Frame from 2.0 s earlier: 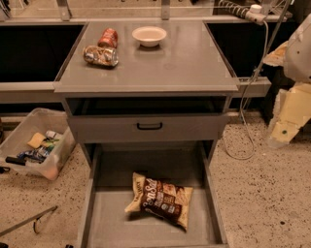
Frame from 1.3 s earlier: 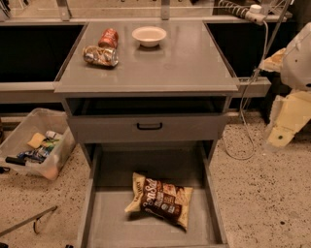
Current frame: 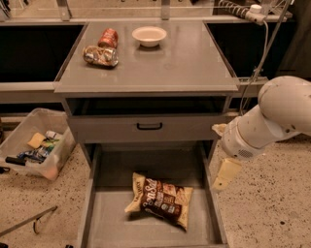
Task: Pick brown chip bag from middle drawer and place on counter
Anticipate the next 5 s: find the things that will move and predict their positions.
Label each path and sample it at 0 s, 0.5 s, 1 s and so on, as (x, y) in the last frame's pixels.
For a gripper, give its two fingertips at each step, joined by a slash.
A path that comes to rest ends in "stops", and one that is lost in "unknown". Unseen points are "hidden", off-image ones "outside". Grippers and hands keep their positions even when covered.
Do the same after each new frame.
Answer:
brown chip bag: (161, 200) (161, 200) (161, 200) (161, 200) (161, 200) (160, 200) (156, 201) (154, 203) (154, 205) (155, 192) (156, 178)
robot gripper: (215, 191)/(212, 127) (197, 200)/(199, 140) (173, 206)/(180, 153) (160, 213)/(170, 163) (156, 217)/(166, 169) (148, 224)/(158, 181) (142, 228)/(155, 187) (142, 217)/(150, 190) (142, 214)/(147, 195) (146, 198)/(151, 179) (150, 182)/(154, 164)

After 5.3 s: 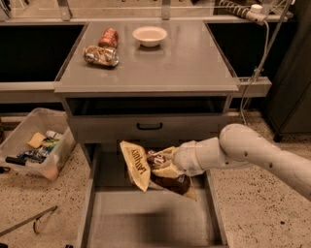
brown chip bag: (156, 170) (155, 168) (156, 144) (158, 112) (159, 85) (159, 78) (163, 50) (181, 28) (192, 23) (195, 32) (187, 51)
robot gripper: (153, 172)/(156, 154) (150, 170)/(156, 151) (151, 146)/(157, 125) (153, 113)/(160, 90) (157, 83)/(165, 58) (156, 76)/(164, 50) (159, 51)/(166, 23) (174, 29)/(180, 6) (185, 24)/(191, 3) (188, 34)/(194, 14) (179, 54)/(184, 36)

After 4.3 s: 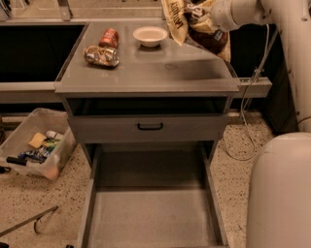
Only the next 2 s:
brown chip bag: (198, 25) (190, 44) (187, 52) stops
robot gripper: (191, 27)/(197, 7) (182, 47)/(187, 29) (179, 56)/(184, 37) (178, 59)/(183, 38) (178, 62)/(183, 39)

